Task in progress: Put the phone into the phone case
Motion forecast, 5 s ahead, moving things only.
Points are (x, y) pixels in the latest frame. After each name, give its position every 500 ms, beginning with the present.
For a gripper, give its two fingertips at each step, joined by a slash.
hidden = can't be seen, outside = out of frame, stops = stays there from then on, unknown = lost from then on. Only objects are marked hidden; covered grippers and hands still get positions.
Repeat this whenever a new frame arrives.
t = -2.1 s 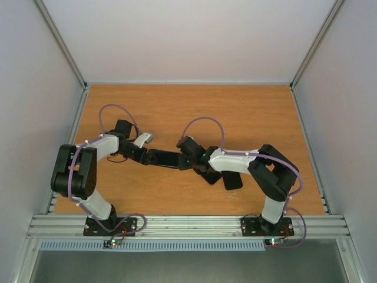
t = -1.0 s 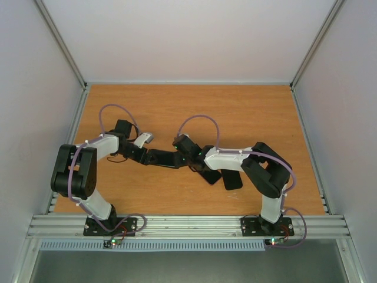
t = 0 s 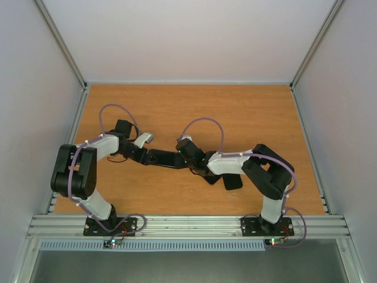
robot's right gripper: (175, 155)/(175, 155) (175, 155)/(175, 155) (176, 157)/(179, 157) (182, 154)/(185, 154) (174, 150)/(177, 150) (176, 151)/(179, 151) (178, 151)/(178, 151) (178, 151)/(178, 151) (177, 152)/(177, 152) (160, 152)/(160, 152) (167, 159)/(168, 158)

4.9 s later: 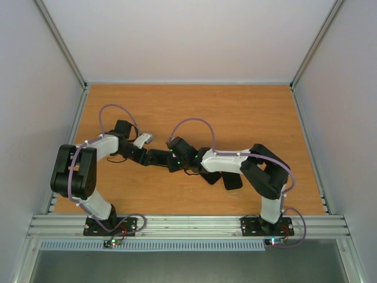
robot's left gripper: (149, 157)/(158, 162) (149, 157)/(158, 162) (149, 157)/(158, 162) (149, 157)/(158, 162) (149, 157)/(158, 162) (149, 157)/(158, 162) (148, 157)/(157, 162) (147, 156)/(156, 162) (146, 149)/(156, 157) (154, 156)/(162, 164) (167, 154)/(174, 164)
robot's right gripper: (166, 159)/(166, 159) (175, 162)/(178, 161) (176, 158)/(178, 157) (176, 157)/(176, 157) (176, 158)/(176, 158) (176, 158)/(176, 158) (175, 158)/(175, 158) (173, 158)/(176, 158) (192, 163)/(198, 163) (209, 166)/(215, 167) (216, 168)/(223, 170)

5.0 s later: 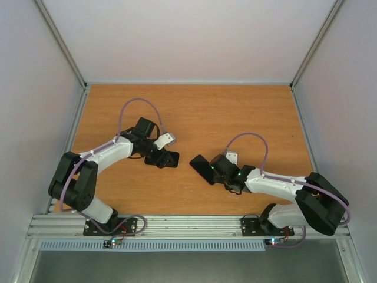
black phone in case: (162, 158) (162, 158) (162, 158) (162, 158) (162, 158) (163, 157) (166, 143) (175, 132) (188, 126) (196, 127) (197, 127)
robot's left gripper: (168, 153)/(175, 164) (159, 155)/(167, 165) (149, 144)/(157, 149) (148, 143)/(157, 148) (142, 140)/(152, 145) (140, 138)/(150, 144) (148, 141)/(157, 147) stops
robot's right gripper: (216, 167)/(223, 169) (201, 156)/(210, 157) (166, 156)/(179, 150) (153, 158)/(168, 144) (153, 162)/(165, 146) (154, 157)/(164, 145) (157, 138)/(170, 133) (163, 126)/(177, 125) (184, 117)/(199, 119) (191, 118)/(212, 119) (205, 142)/(216, 143)

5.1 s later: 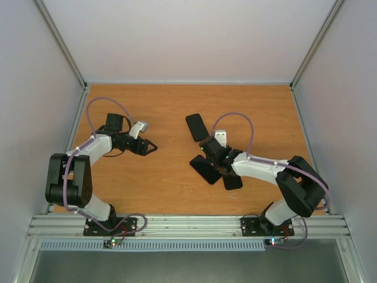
black case with camera cutout: (230, 173) (230, 173) (231, 173) (209, 159) (186, 160) (182, 162) (182, 166) (182, 166) (182, 166) (180, 166) (172, 164)
robot's left gripper: (149, 143)/(157, 148) (149, 144)/(157, 149) (149, 144)/(157, 149) (148, 144)/(157, 149) (136, 137)/(146, 140) stops
robot's right gripper: (211, 145)/(219, 146) (213, 157)/(223, 158) (216, 158)/(218, 158) (192, 146)/(193, 146) (161, 155)/(163, 153) (161, 152)/(169, 148) (184, 165)/(193, 163) (190, 176)/(201, 175) (194, 168)/(204, 168) (193, 166)/(198, 166) (192, 163)/(192, 163)

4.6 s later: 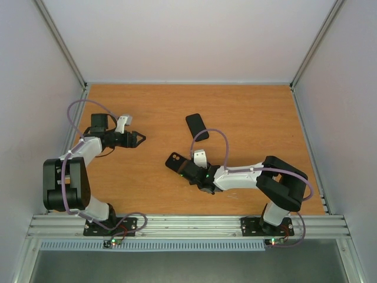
black case with camera cutout: (180, 166) (170, 164) (162, 157) stops
black phone with purple edge: (205, 169) (205, 169) (205, 169) (205, 169) (205, 169) (205, 169) (205, 169) (205, 169) (205, 169) (202, 170) (195, 170)
robot's right gripper: (194, 166)/(198, 166) (187, 159)/(187, 159) (177, 152)/(177, 152) (172, 151)/(184, 151) (182, 155)/(203, 152) (190, 166)/(210, 162) (193, 166)/(213, 163) (192, 166)/(211, 164) (192, 168)/(211, 166) (191, 179)/(211, 176) (175, 183)/(194, 178)

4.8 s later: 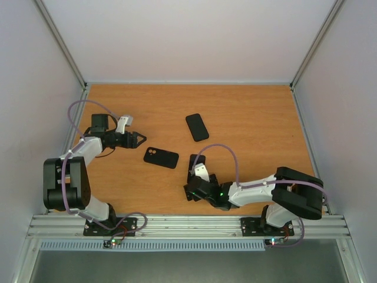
black phone with purple edge: (196, 170) (193, 169) (189, 168) (188, 168) (189, 170) (188, 176) (185, 180) stops
robot's right gripper: (183, 183)/(202, 178) (172, 185)/(191, 178) (185, 148)/(195, 146) (182, 142)/(193, 140) (185, 147)/(197, 144) (190, 159)/(203, 157) (192, 171)/(212, 167) (184, 175)/(203, 169) (177, 186)/(194, 177) (177, 188)/(195, 178) (175, 184)/(190, 177)

